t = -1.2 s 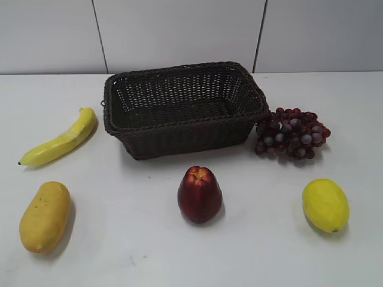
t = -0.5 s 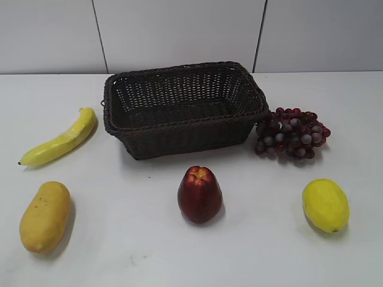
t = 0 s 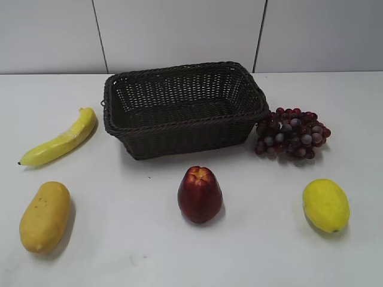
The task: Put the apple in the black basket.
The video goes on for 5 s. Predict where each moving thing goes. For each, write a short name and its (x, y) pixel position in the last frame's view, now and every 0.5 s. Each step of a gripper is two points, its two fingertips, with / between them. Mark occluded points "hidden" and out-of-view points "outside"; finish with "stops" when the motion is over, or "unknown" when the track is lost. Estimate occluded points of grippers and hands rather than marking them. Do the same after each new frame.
dark red apple: (200, 195) (200, 195) (200, 195) (199, 191) (197, 185) (188, 160) (185, 93) (190, 98) (185, 111) stops
robot's right gripper: outside (289, 117)/(327, 101) (190, 175)/(223, 149) (179, 191)/(211, 167) (186, 196)/(212, 176) (178, 165)/(206, 146) (167, 66)/(198, 53) (179, 97)/(204, 86) (175, 112)/(200, 99) (166, 65)/(196, 52) outside

